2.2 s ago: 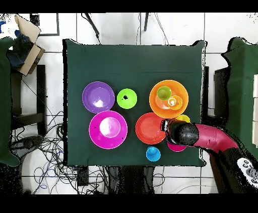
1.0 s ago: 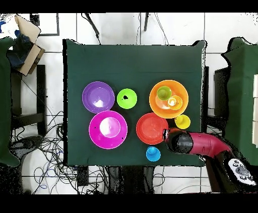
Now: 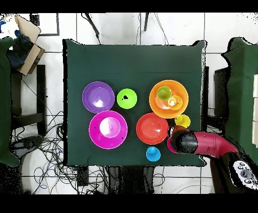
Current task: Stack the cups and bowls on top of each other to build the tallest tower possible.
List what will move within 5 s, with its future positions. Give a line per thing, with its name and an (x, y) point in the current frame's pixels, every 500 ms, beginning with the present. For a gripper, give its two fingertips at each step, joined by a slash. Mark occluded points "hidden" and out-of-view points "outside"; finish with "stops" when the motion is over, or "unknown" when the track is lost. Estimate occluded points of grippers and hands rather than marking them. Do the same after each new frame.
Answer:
gripper: (173, 128)/(181, 129) (170, 127)/(178, 128) (170, 126)/(178, 127) (171, 125)/(178, 125) (171, 126)/(178, 127) (168, 131)/(176, 133) (168, 129)/(176, 131) (165, 125)/(173, 126) (166, 122)/(174, 123) (171, 120)/(179, 120) (174, 119)/(182, 120)

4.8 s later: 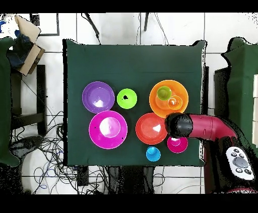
gripper: (173, 119)/(181, 120) (175, 118)/(183, 118) (177, 114)/(185, 115) (173, 115)/(181, 116) (171, 115)/(178, 116) (171, 115)/(179, 116) (174, 114)/(182, 115) (176, 114)/(183, 115) (170, 116)/(178, 118) (167, 118)/(175, 120) (172, 123)/(180, 124)

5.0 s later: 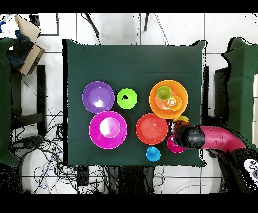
gripper: (172, 123)/(180, 124) (177, 127)/(184, 128) (175, 129)/(182, 130) (170, 129)/(177, 129) (169, 129)/(176, 129) (170, 130)/(177, 130) (170, 129)/(178, 129) (168, 126)/(175, 125) (166, 125)/(173, 124) (170, 124)/(170, 124) (171, 122)/(171, 122)

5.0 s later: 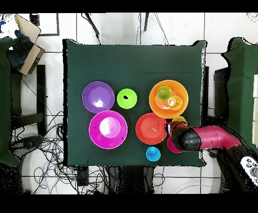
yellow cup: (179, 123) (182, 123) (185, 126) (189, 128) (191, 129) (191, 128) (188, 124) (186, 118) hidden hidden hidden
gripper: (171, 122)/(171, 122) (173, 122)/(173, 122) (179, 125)/(179, 125) (183, 127)/(183, 127) (185, 128)/(185, 128) (185, 127)/(185, 127) (183, 122)/(183, 122) (181, 117)/(181, 117) (187, 114)/(187, 114) (190, 111)/(190, 111) (186, 109)/(186, 109)

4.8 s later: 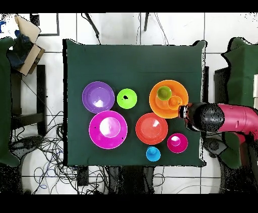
gripper: (189, 110)/(189, 110) (181, 107)/(181, 107) (172, 104)/(172, 104) (168, 103)/(168, 103) (165, 105)/(165, 105) (163, 109)/(163, 109) (160, 109)/(160, 109) (161, 109)/(161, 109) (161, 110)/(161, 110) (159, 110)/(159, 110) (158, 108)/(158, 108)

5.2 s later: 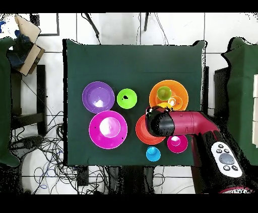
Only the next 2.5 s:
yellow cup: (164, 110) (164, 108) (162, 106) stops
gripper: (157, 108)/(157, 108) (157, 106)/(157, 106) (155, 105)/(155, 105) (154, 107)/(154, 107) (152, 107)/(155, 107) (148, 107)/(156, 107)

